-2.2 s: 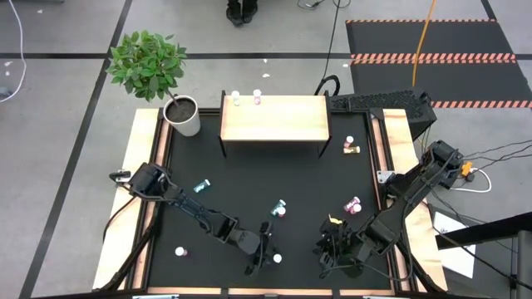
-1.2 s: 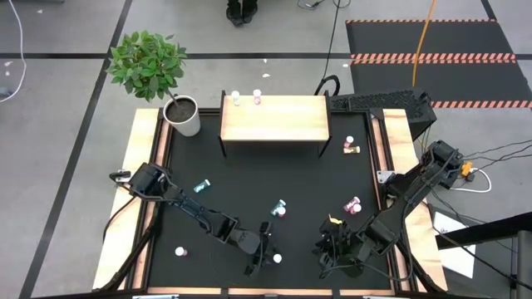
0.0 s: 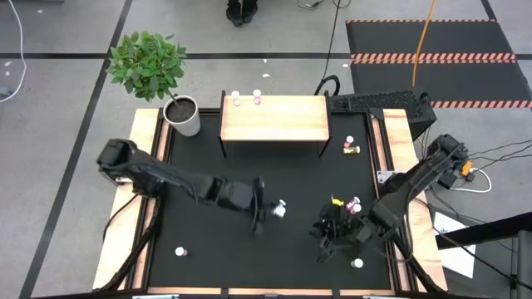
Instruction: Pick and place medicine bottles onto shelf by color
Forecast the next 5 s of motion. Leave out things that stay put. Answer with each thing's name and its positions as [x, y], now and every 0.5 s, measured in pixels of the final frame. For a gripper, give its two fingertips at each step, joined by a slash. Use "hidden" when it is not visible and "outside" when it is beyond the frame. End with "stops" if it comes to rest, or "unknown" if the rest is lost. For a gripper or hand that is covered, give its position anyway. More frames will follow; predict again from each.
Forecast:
yellow medicine bottle: [279, 213] [288, 147] [282, 97] stops
left gripper: [281, 208]/[279, 218] [288, 141]/[288, 151] [280, 92]/[284, 99] [278, 90]/[283, 97] [275, 92]/[280, 99] [275, 93]/[280, 100] [275, 93]/[280, 100] [275, 92]/[281, 100] [275, 92]/[282, 101] [271, 86]/[279, 97] [258, 82]/[265, 93]
right gripper: [310, 233]/[314, 224] [321, 187]/[324, 178] [327, 154]/[330, 146] [329, 141]/[332, 132] [328, 138]/[331, 130] stops

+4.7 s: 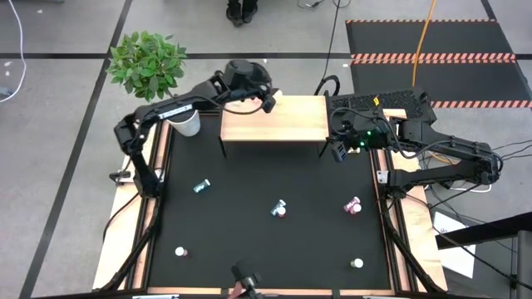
left gripper: [269, 83]/[278, 94] [250, 81]/[257, 92] [254, 86]/[260, 98] [254, 86]/[259, 96] [255, 86]/[261, 96] [257, 91]/[262, 99] [257, 94]/[263, 101] [256, 92]/[262, 99] [255, 89]/[262, 99] [256, 89]/[262, 102] [261, 122]/[264, 134]
right gripper: [327, 138]/[331, 130] [322, 137]/[327, 130] [322, 137]/[327, 130] [322, 137]/[327, 130] [322, 137]/[327, 130] [322, 137]/[327, 130] [322, 137]/[327, 130] [322, 137]/[327, 130] [322, 137]/[327, 130] [321, 143]/[326, 135] [317, 169]/[320, 161]

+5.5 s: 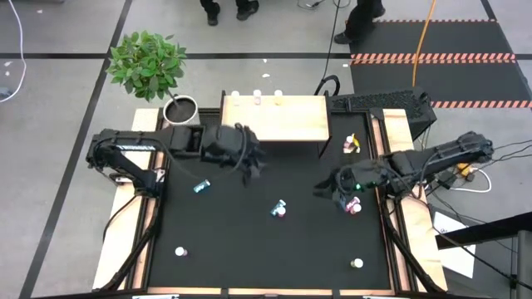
left gripper: [266, 154]/[265, 167] [253, 171]/[252, 184] [251, 202]/[248, 216] [260, 207]/[256, 222] [276, 199]/[273, 213] [290, 191]/[288, 205] [298, 180]/[297, 194] [292, 170]/[292, 185] [278, 171]/[275, 186] [255, 190]/[251, 203] [257, 192]/[253, 206]
right gripper: [313, 194]/[315, 186] [305, 203]/[307, 195] [301, 226]/[303, 218] [308, 238]/[310, 230] [321, 226]/[323, 217] [335, 200]/[336, 190] [343, 183]/[344, 175] [348, 183]/[351, 175] [355, 174]/[358, 168] [354, 179]/[358, 172] [356, 182]/[359, 175]

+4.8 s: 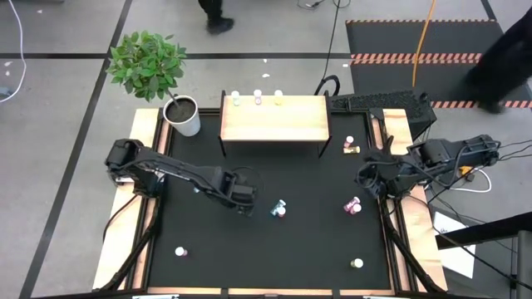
left gripper: [247, 189]/[243, 202] [273, 198]/[269, 212] [316, 208]/[310, 224] [335, 203]/[329, 220] [329, 188]/[326, 205] [316, 171]/[314, 187] [305, 156]/[306, 171] [300, 152]/[301, 167] [298, 157]/[298, 171] stops
right gripper: [355, 182]/[358, 175] [357, 182]/[361, 174] [358, 180]/[361, 173] [360, 180]/[362, 173] [358, 181]/[360, 172] [354, 181]/[355, 169] [350, 178]/[351, 165] [349, 181]/[349, 169] [346, 195]/[348, 185] [345, 199]/[353, 196] [343, 198]/[353, 197]

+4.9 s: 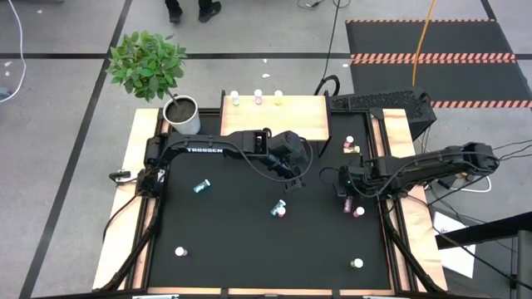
magenta medicine bottle: [348, 203] [347, 198] [345, 193] [341, 192] [326, 177] [322, 163] [324, 157] [324, 154] [324, 148] [323, 137] [322, 126]
left gripper: [298, 157]/[298, 171] [299, 157]/[299, 171] [299, 158]/[299, 171] [300, 154]/[299, 168] [315, 146]/[312, 162] [326, 143]/[322, 163] [331, 142]/[326, 162] [330, 144]/[327, 159] [328, 142]/[327, 151] [326, 131]/[326, 140] [325, 119]/[326, 128]
right gripper: [343, 199]/[353, 198] [342, 195]/[351, 194] [340, 193]/[349, 189] [338, 195]/[344, 188] [324, 185]/[329, 176] [319, 170]/[324, 162] [318, 163]/[325, 156] [319, 162]/[325, 154] [321, 157]/[328, 147] [324, 148]/[334, 135] [327, 139]/[340, 122]

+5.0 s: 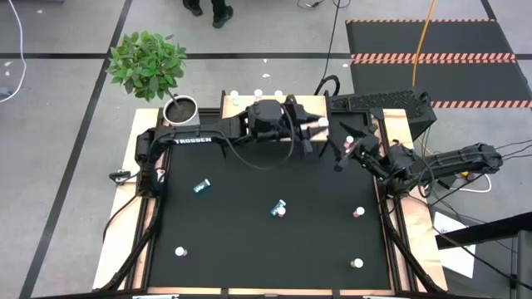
magenta medicine bottle: [322, 126] [312, 95] [311, 95] [310, 94] [300, 98] [302, 100] [318, 108] [301, 114] [278, 108] [262, 106] [258, 109]
left gripper: [325, 119]/[326, 128] [312, 89]/[317, 96] [310, 89]/[315, 96] [310, 87]/[314, 95] [300, 91]/[304, 98] [303, 91]/[306, 99] [318, 97]/[321, 106] [302, 108]/[306, 116] [276, 103]/[282, 109] [260, 100]/[266, 107] [256, 103]/[262, 108]
right gripper: [327, 139]/[340, 122] [329, 142]/[342, 125] [331, 139]/[344, 123] [332, 134]/[345, 117] [330, 128]/[343, 110] [328, 133]/[339, 117] [323, 131]/[330, 114] [321, 136]/[326, 118] [324, 139]/[329, 121] stops

